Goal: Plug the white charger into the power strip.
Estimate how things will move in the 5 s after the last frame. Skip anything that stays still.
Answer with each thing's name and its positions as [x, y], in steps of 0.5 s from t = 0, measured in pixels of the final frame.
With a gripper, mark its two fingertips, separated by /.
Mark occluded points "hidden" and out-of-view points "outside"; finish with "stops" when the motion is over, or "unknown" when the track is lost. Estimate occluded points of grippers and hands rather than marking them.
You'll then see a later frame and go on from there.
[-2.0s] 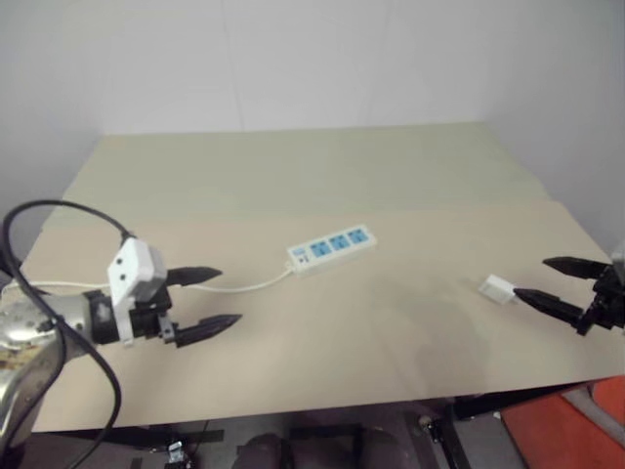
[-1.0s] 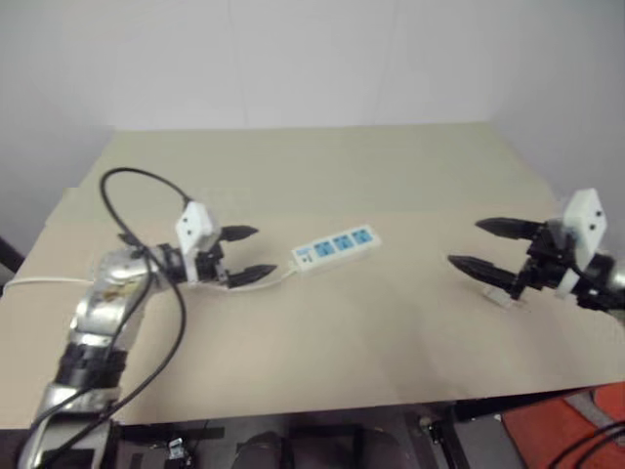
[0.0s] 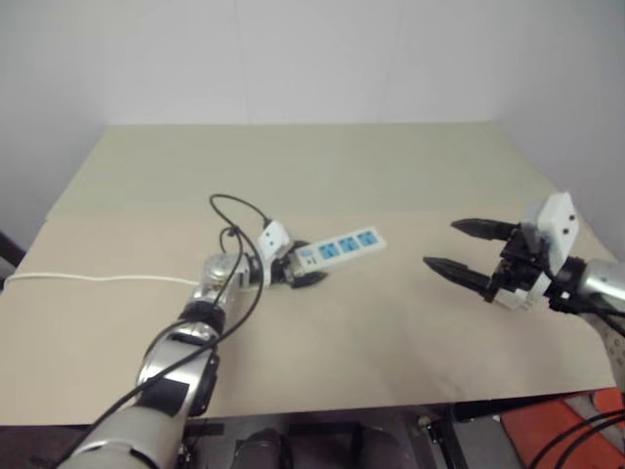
white power strip with blue sockets: [341, 250] [341, 250] [341, 250] [345, 255] [347, 293] [356, 305] [359, 309] [360, 308] [358, 308] [355, 308] [353, 308]
left gripper: [314, 244]/[328, 275] [315, 244]/[329, 274] [314, 246]/[327, 272] [315, 249]/[329, 275] [315, 277]/[321, 310] [324, 288]/[330, 324] [325, 291]/[332, 327] [327, 290]/[334, 327] [326, 291]/[333, 328] [323, 292]/[330, 329] [320, 292]/[329, 329]
right gripper: [450, 225]/[423, 259] [459, 220]/[432, 255] [460, 217]/[431, 252] [464, 205]/[435, 241] [466, 203]/[436, 238] [489, 214]/[459, 245] [533, 221]/[502, 247] [540, 244]/[512, 268] [526, 260]/[503, 285] [511, 271]/[492, 298] [497, 275]/[481, 305]

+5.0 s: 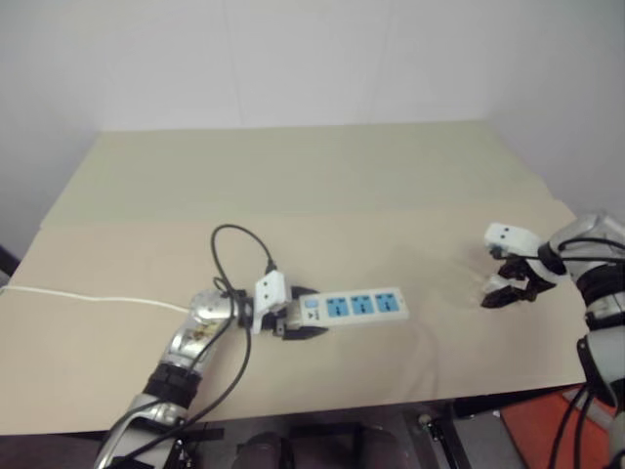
white charger: [501, 290] [500, 289] [502, 289] [491, 278] [400, 215] [356, 253] [327, 283] [330, 289] [332, 295] stops
right gripper: [497, 275]/[481, 305] [492, 275]/[477, 303] [484, 279]/[475, 296] [474, 268]/[466, 281] [387, 199]/[381, 210] [343, 237]/[339, 250] [315, 267]/[311, 283] [317, 274]/[314, 289] [320, 280]/[318, 296] [324, 282]/[322, 298] [319, 283]/[317, 300]

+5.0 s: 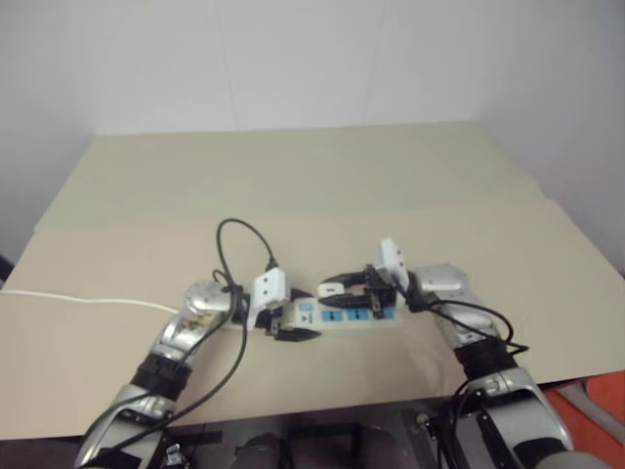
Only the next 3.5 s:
left gripper: [314, 296]/[321, 334] [318, 296]/[325, 335] [314, 296]/[321, 334] [313, 296]/[320, 334] [312, 296]/[320, 334] [311, 296]/[318, 337] [308, 281]/[311, 323] [270, 290]/[272, 339]
right gripper: [319, 283]/[317, 300] [326, 285]/[324, 303] [321, 284]/[319, 302] [320, 284]/[319, 302] [323, 278]/[323, 319] [334, 274]/[332, 312] [344, 267]/[342, 304] [440, 265]/[435, 301]

